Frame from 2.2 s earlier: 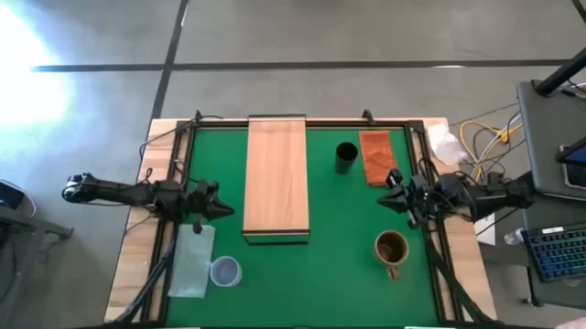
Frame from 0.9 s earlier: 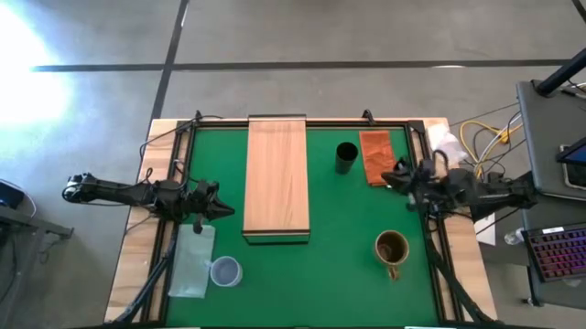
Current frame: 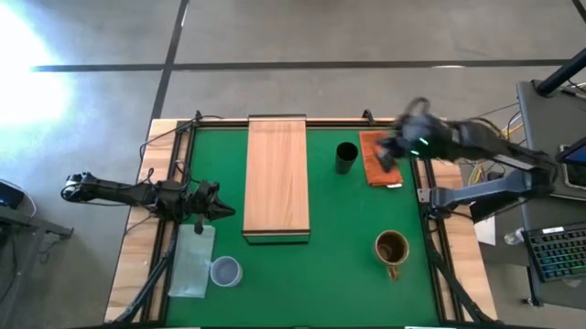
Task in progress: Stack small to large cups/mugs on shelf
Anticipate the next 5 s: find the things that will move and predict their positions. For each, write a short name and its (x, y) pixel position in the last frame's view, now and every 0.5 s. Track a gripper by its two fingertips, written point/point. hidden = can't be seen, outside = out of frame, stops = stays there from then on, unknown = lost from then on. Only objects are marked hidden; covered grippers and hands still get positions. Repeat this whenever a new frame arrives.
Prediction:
black cup: (345, 158) (345, 158) (346, 157) (347, 157) (348, 156) (349, 155) (316, 138) (292, 137) (285, 137) (283, 136) (281, 134)
robot's left gripper: (235, 213)/(235, 214) (235, 214)/(235, 214) (235, 214)/(235, 214) (235, 214)/(235, 214) (235, 214)/(235, 214) (235, 214)/(235, 214) (235, 214)/(235, 214) (223, 167)/(223, 167) (206, 139)/(206, 139) (229, 138)/(229, 139) (258, 130)/(259, 130)
robot's right gripper: (372, 143)/(372, 142) (349, 151)/(354, 148) (344, 151)/(351, 148) (351, 143)/(358, 140) (350, 151)/(362, 144) (355, 149)/(356, 149) (330, 123)/(330, 123) (303, 126)/(303, 126) stops

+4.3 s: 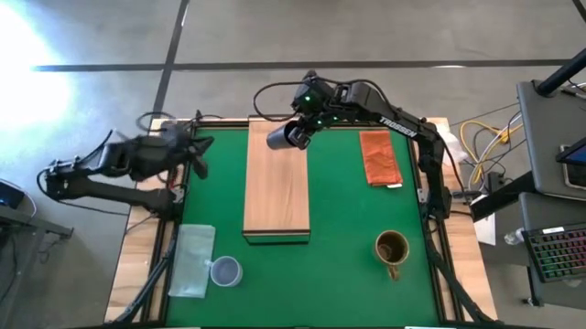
black cup: (284, 136) (282, 135) (280, 133) (278, 131) (275, 128) (272, 125) (274, 123) stops
brown mug: (391, 250) (391, 250) (391, 250) (391, 250) (391, 250) (391, 250) (391, 250) (391, 250) (391, 250) (389, 248) (381, 237)
robot's left gripper: (220, 142)/(220, 142) (250, 141)/(250, 141) (265, 136)/(265, 136) (265, 136)/(265, 136) (264, 140)/(264, 140) (261, 148)/(261, 148) (251, 146)/(251, 146) (236, 164)/(236, 164) (238, 174)/(238, 174) (240, 177)/(240, 177) (243, 179)/(243, 179)
robot's right gripper: (298, 126)/(298, 126) (298, 125)/(298, 125) (293, 125)/(293, 125) (287, 123)/(288, 123) (277, 119)/(280, 116) (278, 114)/(282, 110) (288, 120)/(293, 116) (340, 164)/(345, 159) (395, 215)/(402, 213) (401, 238)/(410, 234) (397, 242)/(408, 239)

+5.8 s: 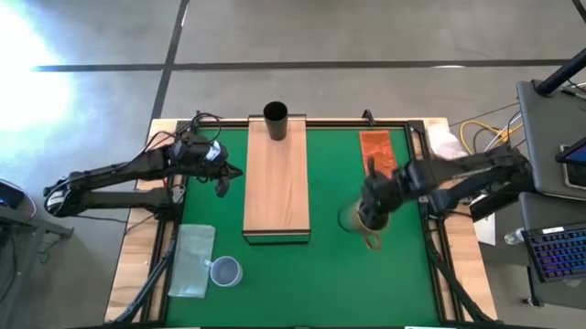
brown mug: (367, 218) (313, 192) (276, 172) (275, 162) (280, 156) stops
robot's left gripper: (242, 171)/(242, 171) (246, 158)/(246, 158) (252, 161)/(252, 161) (257, 160)/(257, 160) (259, 159)/(259, 159) (264, 165)/(264, 165) (264, 168)/(264, 168) (265, 171)/(265, 171) (264, 175)/(264, 175) (255, 160)/(255, 160) (258, 151)/(258, 151)
robot's right gripper: (373, 210)/(374, 210) (308, 167)/(309, 166) (279, 159)/(280, 158) (284, 149)/(285, 149) (284, 145)/(285, 144) (282, 151)/(285, 149) (278, 150)/(281, 147) (271, 147)/(276, 143) (273, 143)/(278, 138) (285, 139)/(290, 134) (298, 145)/(300, 142)

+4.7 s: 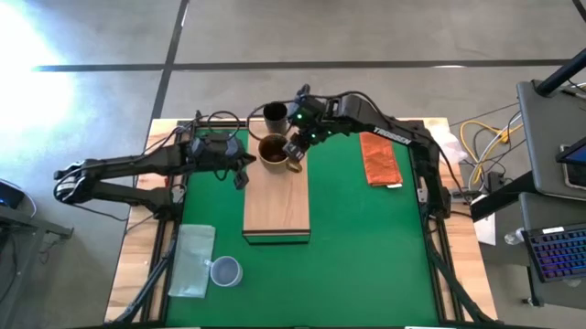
pale blue mug: (225, 271) (225, 271) (225, 271) (225, 271) (225, 271) (225, 271) (225, 271) (225, 271) (226, 273) (239, 282) (250, 287)
robot's left gripper: (255, 156)/(255, 156) (261, 153)/(261, 153) (262, 160)/(262, 160) (254, 161)/(254, 161) (244, 150)/(244, 150) (231, 176)/(231, 176) (214, 215)/(214, 215) (216, 238)/(216, 238) (212, 267)/(212, 267) (225, 295)/(225, 295) (245, 313)/(245, 313)
robot's right gripper: (294, 143)/(298, 138) (299, 146)/(301, 144) (294, 151)/(296, 149) (297, 147)/(299, 145) (322, 121)/(325, 119) (340, 154)/(343, 152) (338, 212)/(341, 210) (330, 242)/(333, 241) (334, 259)/(336, 257) stops

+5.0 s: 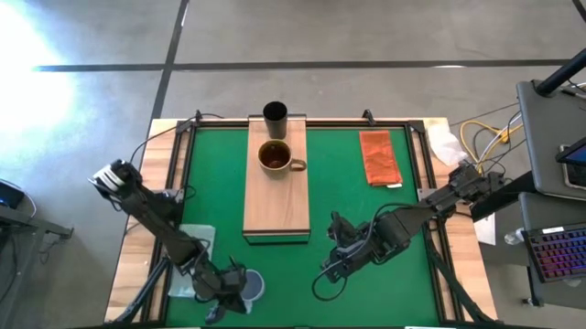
pale blue mug: (250, 287) (250, 287) (251, 288) (253, 295) (256, 296) (261, 297) (265, 296) (270, 295) (277, 298) stops
robot's left gripper: (245, 313)/(245, 313) (239, 276)/(239, 276) (239, 264)/(239, 265) (240, 289)/(240, 291) (241, 308)/(240, 309) (255, 323)/(254, 325) (262, 320)/(262, 321) (255, 297)/(255, 298) (262, 302)/(261, 303) (259, 306)/(259, 308) (266, 292)/(266, 293)
robot's right gripper: (333, 258)/(335, 256) (332, 257)/(335, 255) (331, 254)/(334, 252) (332, 254)/(335, 252) (331, 272)/(335, 269) (324, 279)/(330, 275) (327, 285)/(332, 281) (308, 297)/(313, 293) (296, 302)/(300, 298) (300, 309)/(304, 303) (299, 308)/(304, 302)

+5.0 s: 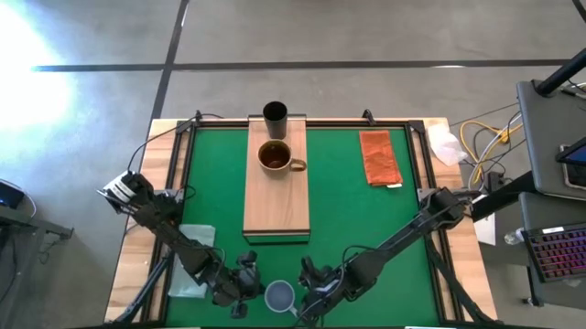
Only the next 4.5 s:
pale blue mug: (279, 297) (283, 298) (289, 302) (288, 302) (286, 301) (286, 301) (286, 301) (286, 302) (287, 306) (287, 308)
robot's right gripper: (299, 308)/(304, 302) (295, 300)/(299, 294) (292, 291)/(294, 287) (290, 291)/(292, 288) (307, 282)/(310, 274) (309, 300)/(308, 290) (307, 295)/(306, 286) (306, 294)/(306, 286) (304, 291)/(304, 290) (303, 290)/(303, 290)

